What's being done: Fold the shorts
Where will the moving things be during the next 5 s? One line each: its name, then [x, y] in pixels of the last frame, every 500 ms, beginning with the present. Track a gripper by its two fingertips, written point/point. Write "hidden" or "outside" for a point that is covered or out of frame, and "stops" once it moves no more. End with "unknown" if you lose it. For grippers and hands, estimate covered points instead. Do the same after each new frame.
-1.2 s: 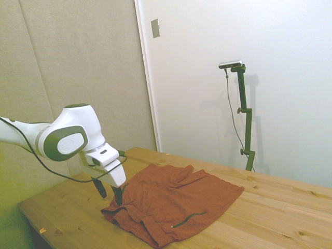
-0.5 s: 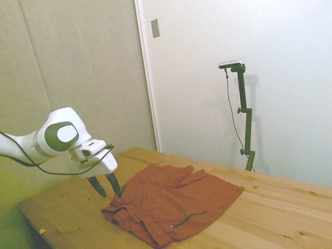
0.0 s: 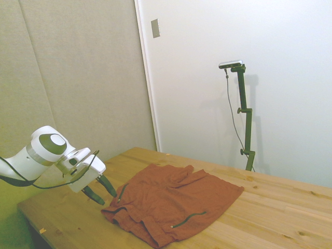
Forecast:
rust-red shorts: [172, 203] [172, 203] [172, 203] [172, 203] [172, 203] [172, 203] [175, 204] [180, 205] [180, 204] stops
gripper: [115, 195]/[103, 202] [111, 202]/[99, 210] [117, 207]/[105, 214] [114, 209]/[108, 213] [110, 211]/[109, 211] [108, 200]/[108, 200] [131, 196]/[131, 196] [155, 243]/[155, 243] [160, 241]/[156, 240] [145, 210]/[136, 210] [138, 180]/[126, 191]

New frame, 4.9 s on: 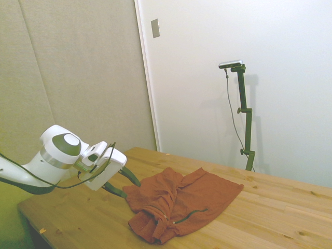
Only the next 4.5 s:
rust-red shorts: [179, 202] [179, 202] [179, 202] [180, 202] [180, 202] [180, 202] [181, 201] [183, 199] [186, 199] [188, 201]
gripper: [139, 184]/[126, 194] [132, 181]/[120, 193] [136, 179]/[125, 191] [145, 177]/[135, 189] [142, 182]/[136, 189] [139, 187]/[136, 189] [141, 182]/[141, 182] [164, 159]/[164, 159] [185, 152]/[185, 152] [212, 154]/[212, 154]

